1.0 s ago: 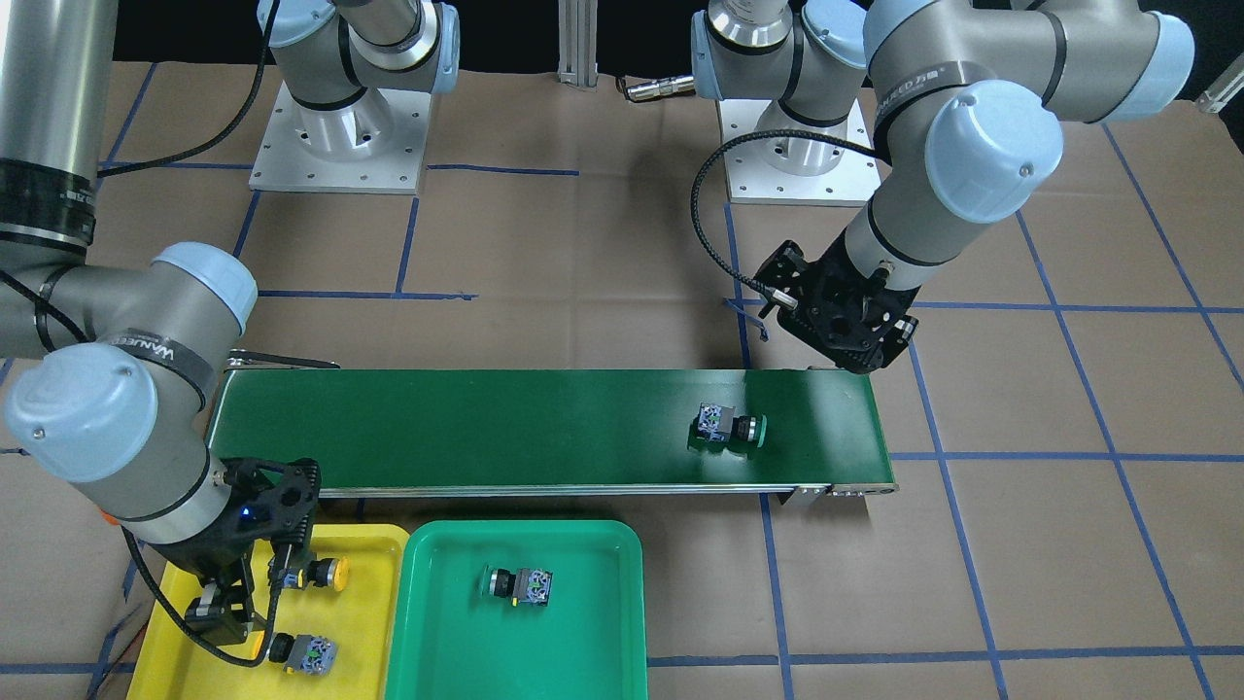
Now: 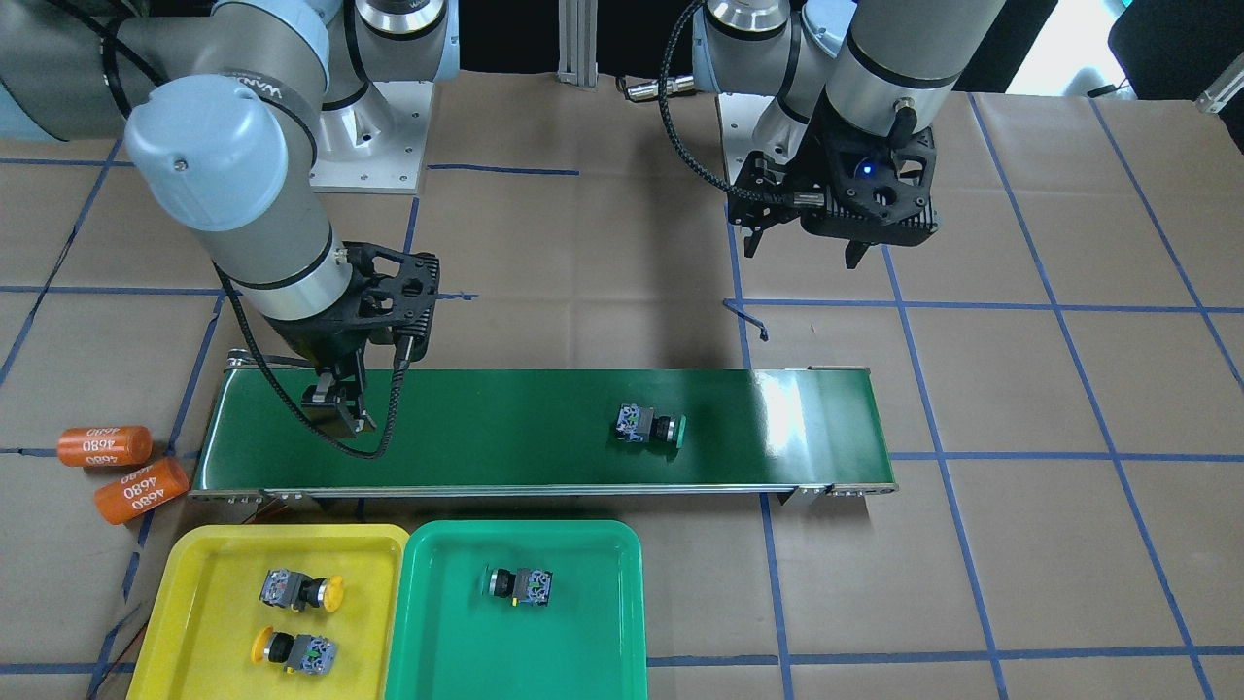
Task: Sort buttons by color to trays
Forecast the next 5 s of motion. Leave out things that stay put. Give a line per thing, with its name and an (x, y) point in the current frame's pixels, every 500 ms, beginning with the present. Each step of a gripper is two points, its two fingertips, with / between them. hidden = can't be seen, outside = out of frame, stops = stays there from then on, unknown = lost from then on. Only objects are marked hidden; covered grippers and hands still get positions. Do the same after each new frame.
green push button: (649, 426) (610, 426) (570, 426) (534, 426) (505, 428) (459, 428) (412, 428) (387, 459) (426, 586) (472, 625) (510, 648)
robot's right gripper: (386, 345)/(367, 425) (479, 340)/(461, 413) (564, 366)/(547, 433) (547, 380)/(535, 445) (495, 388)/(480, 451) (458, 410)/(452, 438) (405, 410)/(398, 439) (379, 432)/(370, 466) (429, 561)/(423, 601) (490, 623)/(487, 666) (486, 572)/(478, 664)

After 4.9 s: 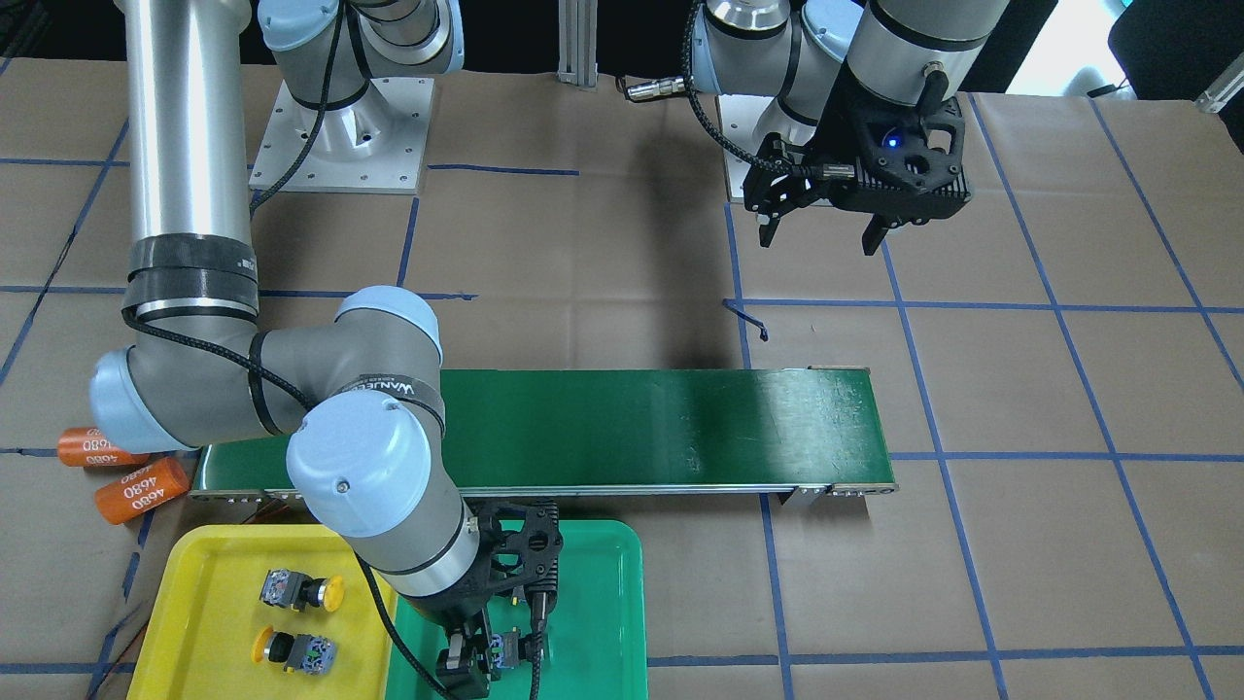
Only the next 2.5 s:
robot's right gripper: (496, 586)/(490, 669) (444, 486)/(409, 578) (381, 350)/(293, 411) (344, 266)/(240, 300) (340, 216)/(232, 229) (340, 226)/(236, 230)

